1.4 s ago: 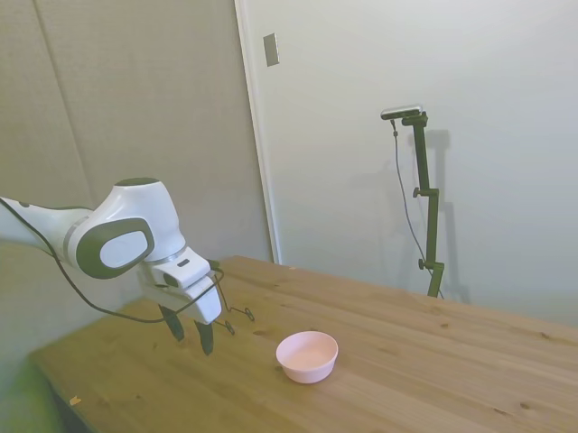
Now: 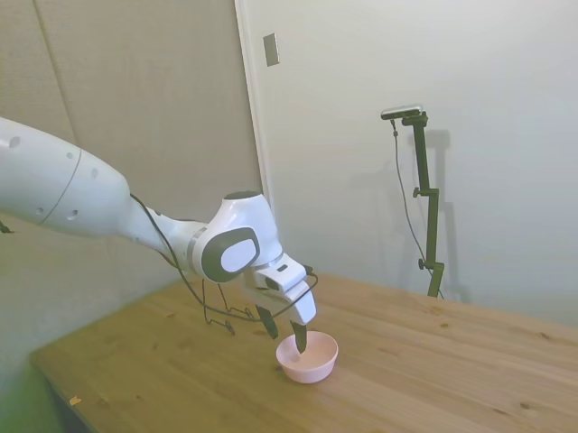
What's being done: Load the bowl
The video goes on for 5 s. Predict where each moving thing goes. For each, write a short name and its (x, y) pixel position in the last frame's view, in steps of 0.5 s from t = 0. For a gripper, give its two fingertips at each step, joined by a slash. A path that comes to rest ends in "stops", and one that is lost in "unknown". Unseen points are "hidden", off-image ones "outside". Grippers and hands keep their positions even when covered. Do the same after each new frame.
pink bowl: (307, 356) (307, 356) (308, 357) (309, 358) (307, 349) (258, 294) (239, 278) (234, 284) (230, 290) (228, 294) (226, 297)
robot gripper: (275, 339)/(301, 354) (279, 353)/(305, 367) (284, 356)/(302, 368) (288, 358)/(295, 362) (286, 343)/(291, 345) (236, 285)/(239, 288) (218, 269)/(221, 272) (213, 272)/(216, 275) (208, 276)/(212, 278) (207, 279)/(211, 282) (206, 282)/(210, 285)

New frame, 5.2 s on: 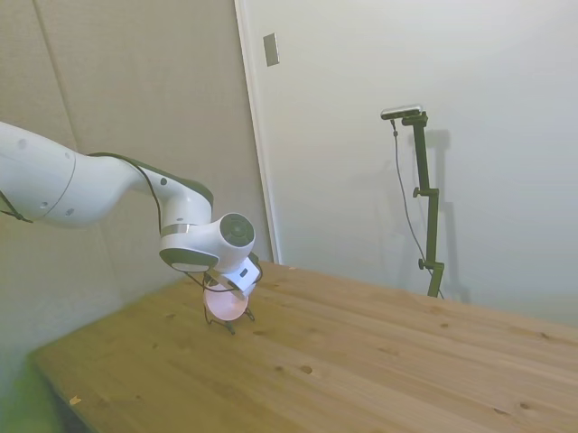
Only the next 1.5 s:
robot gripper: (206, 283)/(210, 286) (205, 284)/(212, 289) (202, 271)/(225, 286) (214, 273)/(239, 290)

